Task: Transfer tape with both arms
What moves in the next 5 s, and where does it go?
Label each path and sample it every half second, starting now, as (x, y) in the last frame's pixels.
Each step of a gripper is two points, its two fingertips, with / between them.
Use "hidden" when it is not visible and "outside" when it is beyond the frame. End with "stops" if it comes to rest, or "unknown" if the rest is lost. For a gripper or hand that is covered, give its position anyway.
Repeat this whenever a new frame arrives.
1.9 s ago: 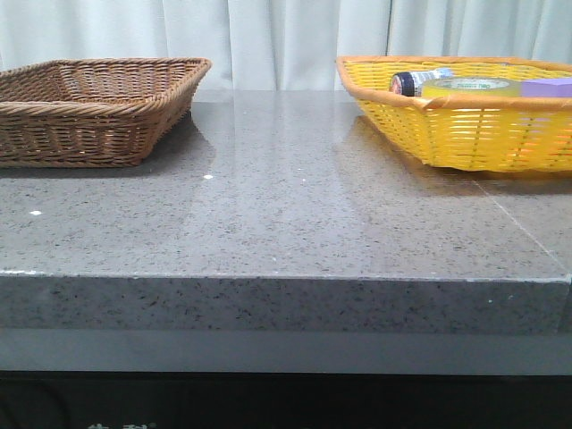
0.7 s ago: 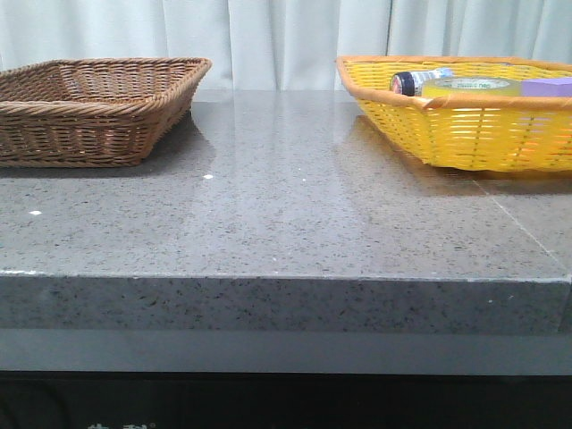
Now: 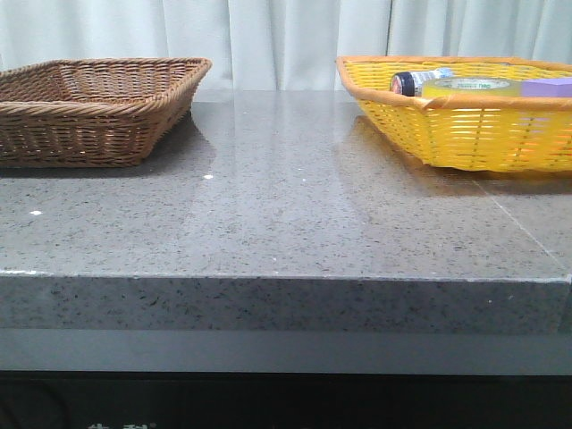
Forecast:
yellow tape roll: (472, 103) (472, 103) (472, 103) (472, 103) (472, 103) (472, 103) (472, 103) (471, 102) (479, 53) hidden hidden
robot's right gripper: outside outside outside outside outside (522, 11)/outside (491, 67)/(529, 72) (492, 96)/(512, 98) (501, 51)/(519, 54) outside outside

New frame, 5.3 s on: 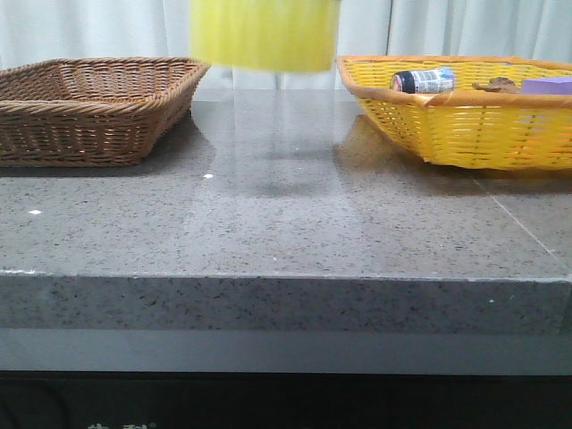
yellow tape roll: (265, 30) (262, 111) (254, 146) stops
robot's left gripper: outside outside outside outside outside outside outside outside outside outside (183, 7)/(193, 20)
robot's right gripper: (286, 25)/(305, 27) (282, 106)/(300, 104) (276, 126)/(294, 123) (271, 61)/(301, 60) outside outside outside stops

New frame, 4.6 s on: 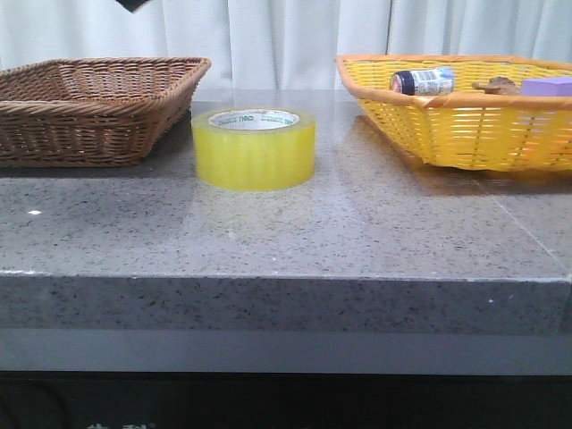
yellow tape roll: (254, 149) (254, 149) (254, 149) (254, 149) (255, 119) (253, 64) (194, 10) (80, 19) (84, 65) (87, 102) (87, 102)
robot's left gripper: outside (206, 22)/(215, 36) (250, 117)/(256, 139) (250, 162)/(255, 184) (255, 165)/(257, 174) (280, 61)/(288, 66) (205, 19)/(218, 24) (108, 25)/(124, 27) (107, 88)/(123, 91) (100, 93)/(137, 99) outside

